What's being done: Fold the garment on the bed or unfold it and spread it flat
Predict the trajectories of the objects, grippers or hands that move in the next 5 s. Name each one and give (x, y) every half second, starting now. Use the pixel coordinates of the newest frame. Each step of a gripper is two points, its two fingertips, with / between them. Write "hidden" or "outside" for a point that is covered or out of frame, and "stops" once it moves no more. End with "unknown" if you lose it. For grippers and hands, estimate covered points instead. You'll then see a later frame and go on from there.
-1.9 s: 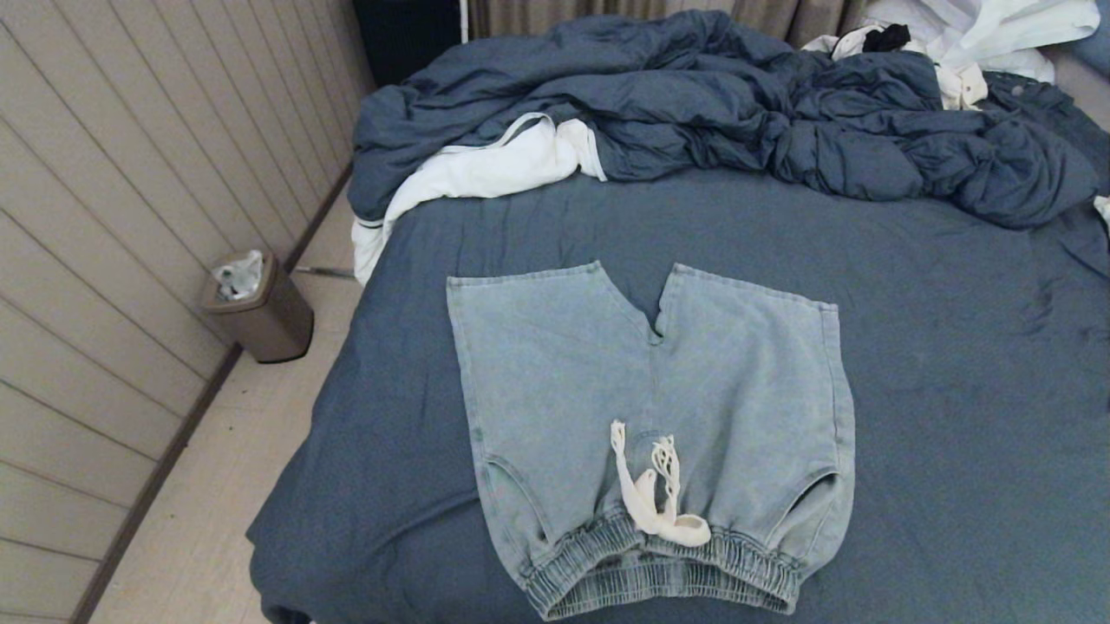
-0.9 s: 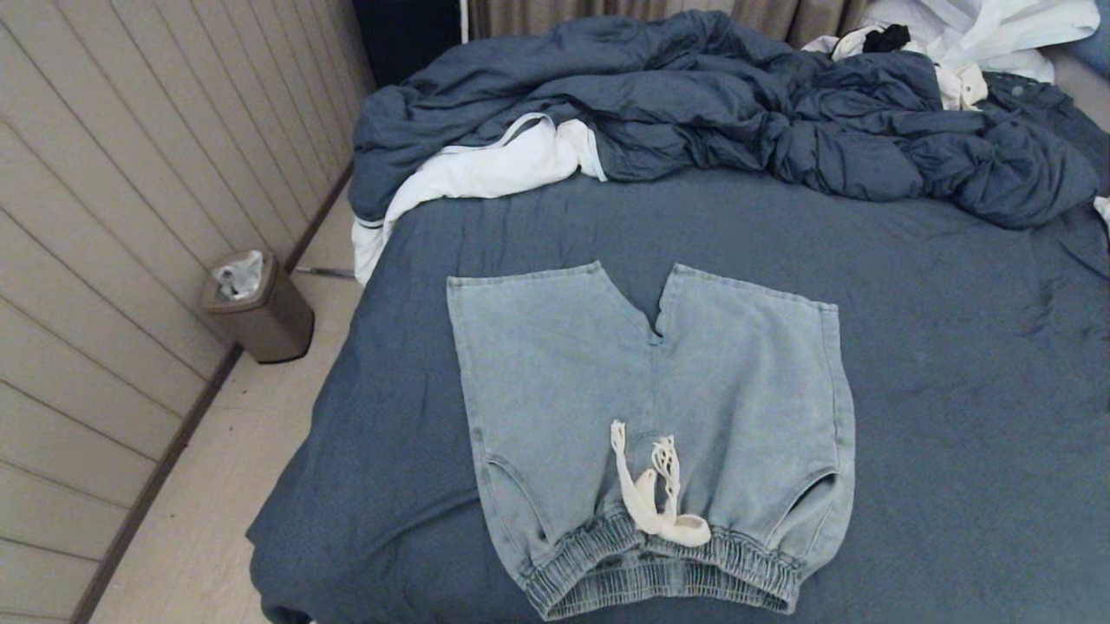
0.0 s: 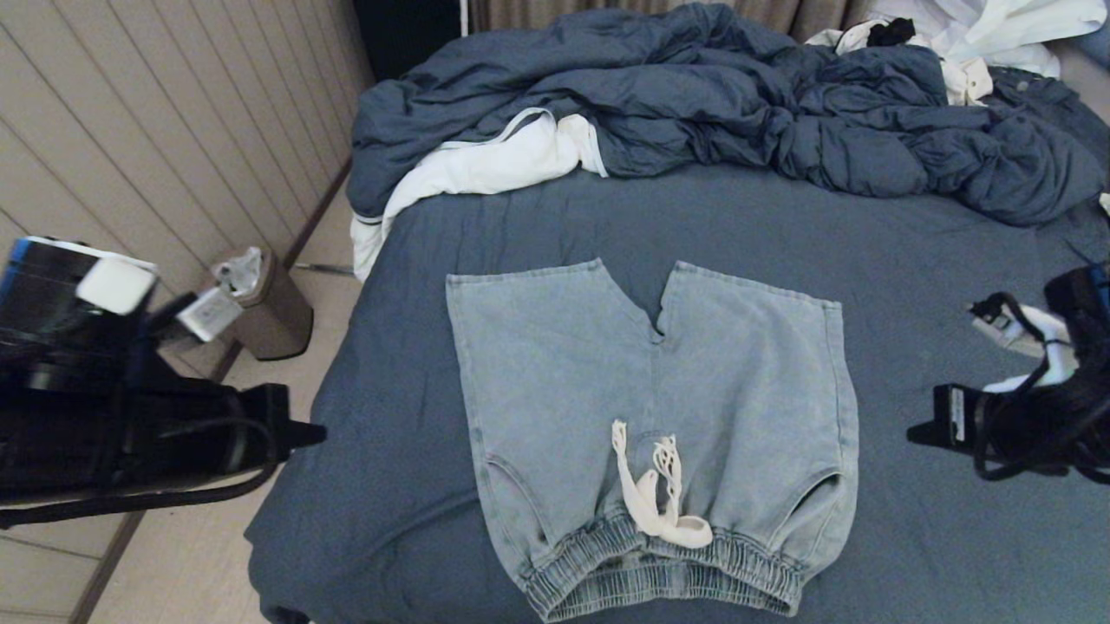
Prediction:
light blue denim shorts: (656, 430) (656, 430) (656, 430) (656, 430) (656, 430) (656, 430) (644, 428) (623, 424) (597, 420) (577, 422) (571, 423)
robot's left gripper: (318, 436)/(320, 436) (453, 490)/(454, 490) (490, 512)/(492, 512) (497, 515)/(499, 515) (497, 500)/(499, 500) (495, 502)/(497, 502) (485, 493)/(487, 493) (469, 494)/(471, 494) (450, 495)/(451, 495) (438, 489)/(439, 488) (436, 488)/(438, 487)
robot's right gripper: (910, 443)/(913, 444) (884, 538)/(887, 538) (861, 574)/(863, 574) (827, 588)/(872, 590) (788, 552)/(849, 556) (786, 556)/(808, 557) (774, 519)/(776, 519) (683, 481)/(685, 480) (583, 495)/(584, 493) (521, 578)/(523, 575) (517, 610)/(537, 580)

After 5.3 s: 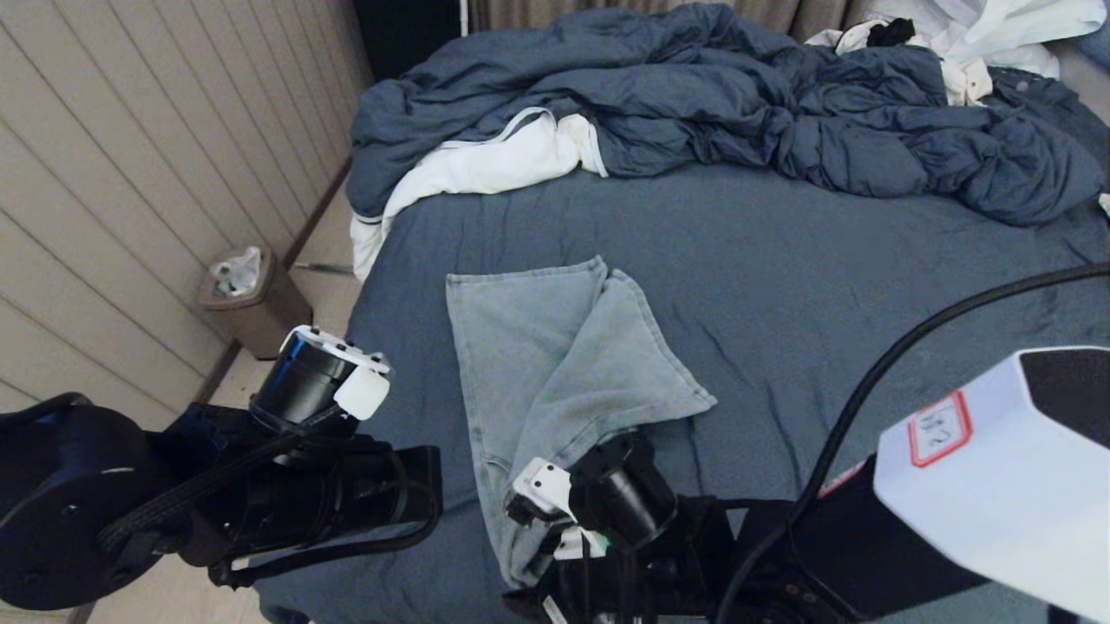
robot's left gripper: (436, 485)/(438, 485) (436, 454)/(438, 454) (456, 430)/(458, 430) (459, 430)/(461, 430) (464, 414)/(465, 413) (459, 423)/(460, 423) (452, 427)/(454, 426) (453, 431)/(454, 431) (454, 432)/(455, 432) (451, 422)/(452, 422) (449, 396)/(451, 395)
robot's right gripper: (513, 610)/(547, 557) (525, 528)/(578, 467) (646, 399)/(654, 396) (713, 378)/(716, 378) (693, 382)/(733, 380) (673, 398)/(725, 396) (663, 399)/(701, 399) (673, 394)/(675, 394) (640, 355)/(642, 355) (567, 326)/(569, 326) (511, 316)/(513, 316)

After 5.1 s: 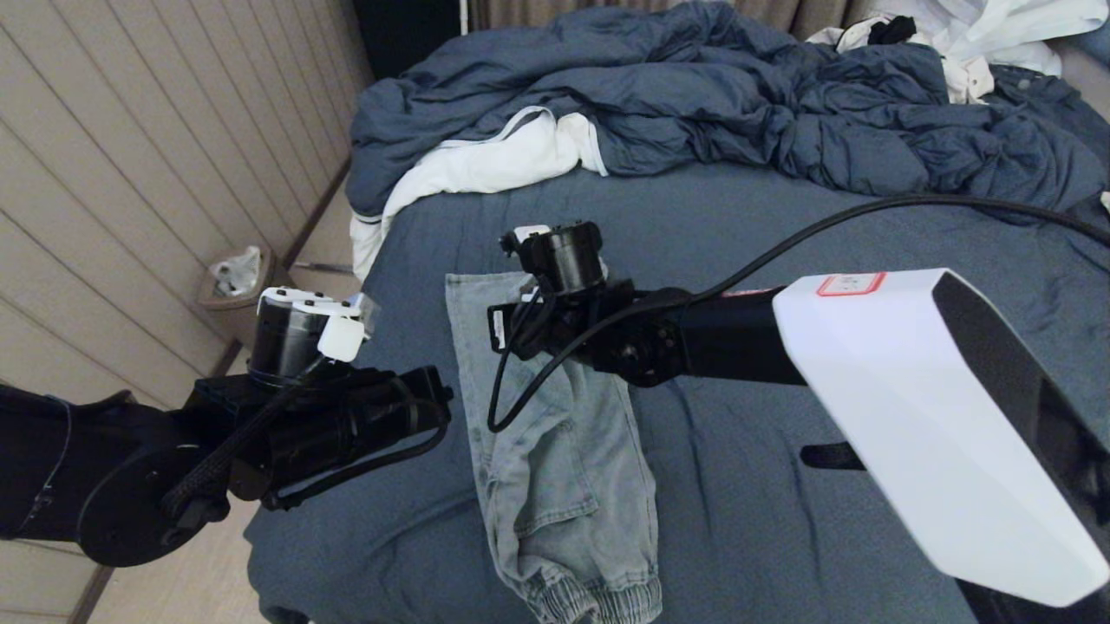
robot's right gripper: (503, 319)/(506, 319) (494, 339)/(496, 339) (484, 334)/(523, 325) (480, 293)/(543, 283) (555, 324)/(624, 331) (653, 425)/(702, 431) (708, 529)/(711, 528) (647, 576)/(690, 560) (610, 571)/(670, 547) (599, 566)/(641, 547) (606, 545)/(626, 537)

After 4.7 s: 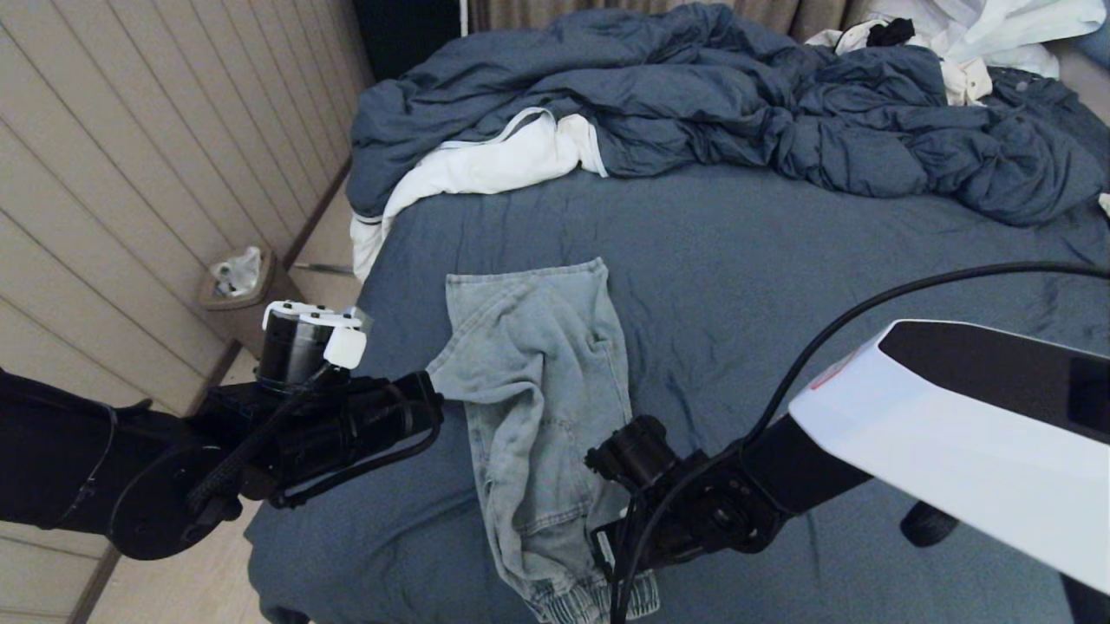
light blue denim shorts: (552, 430) (563, 426) (613, 422) (679, 422) (708, 423) (736, 424) (746, 425) stops
robot's right gripper: (603, 562)/(635, 548) (615, 534)/(635, 527) (746, 500)/(766, 496) (860, 496)/(881, 493) (917, 482)/(940, 480) (902, 470)/(961, 470) (882, 368)/(944, 375) (747, 334)/(749, 333) (642, 405)/(653, 399) (605, 472)/(649, 444) (601, 499)/(654, 464)

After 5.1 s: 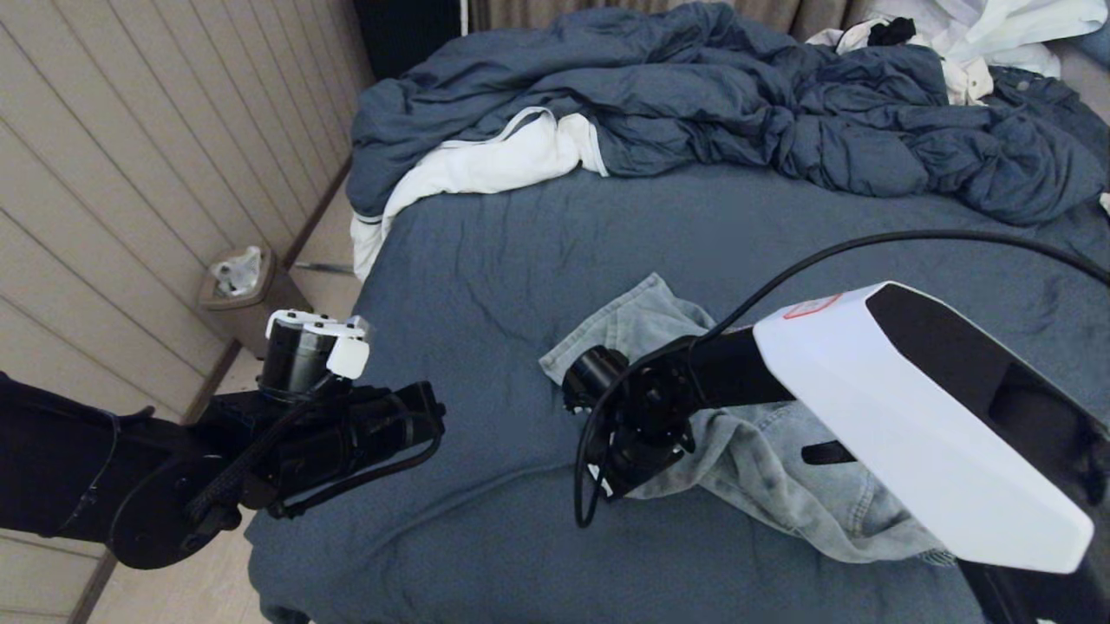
robot's right gripper: (607, 498)/(651, 469) (622, 468)/(626, 466) (589, 375)/(592, 374) (568, 313)/(572, 312) (559, 296)/(563, 295) (536, 353)/(540, 353) (541, 391)/(544, 390) (529, 390)/(555, 384) (517, 364)/(575, 350) (670, 357)/(708, 355) (893, 429)/(900, 432)

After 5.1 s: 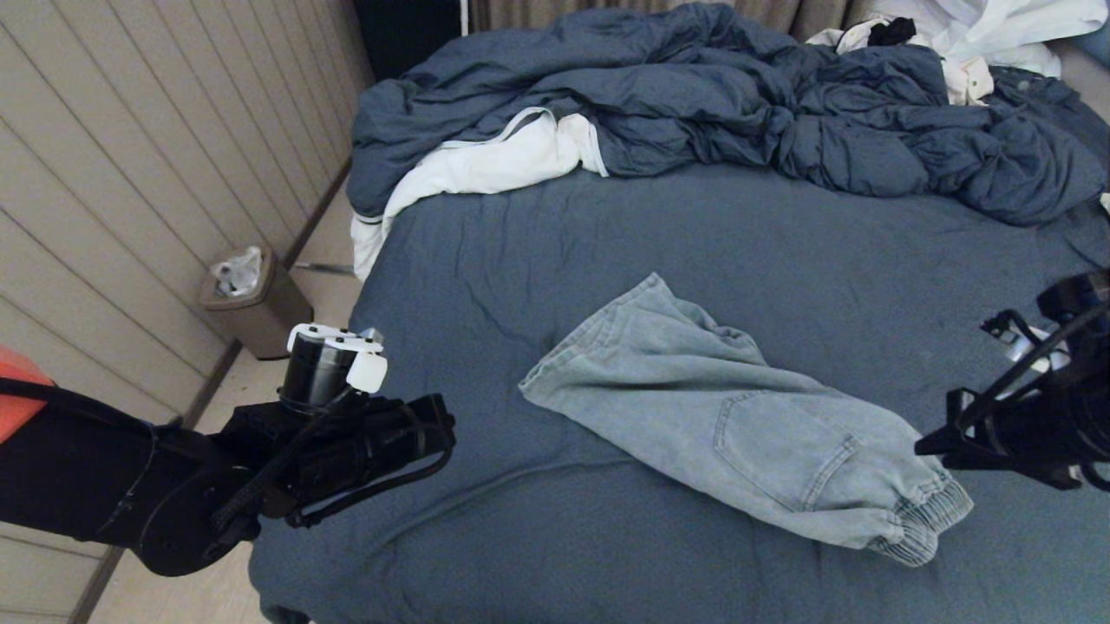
light blue denim shorts: (742, 423) (742, 423) (742, 423) (739, 421) (733, 419) (739, 420) (757, 424) (835, 440) (891, 455) (846, 443) (784, 425)
robot's left gripper: (453, 424)/(454, 424) (453, 425)/(454, 425) (454, 428)/(456, 428) (458, 433)/(459, 433) (461, 434)/(462, 434) (461, 434)/(463, 433) (463, 438)/(464, 437) (467, 443)/(469, 442) (471, 448)/(472, 448) stops
robot's right gripper: (918, 458)/(944, 468) (930, 512)/(1002, 536) (896, 499)/(974, 526) (869, 508)/(946, 534) (831, 503)/(897, 518) (849, 505)/(872, 509) (924, 497)/(939, 501) (1066, 496)/(1083, 501) outside (919, 404)/(933, 407) (753, 346)/(765, 349)

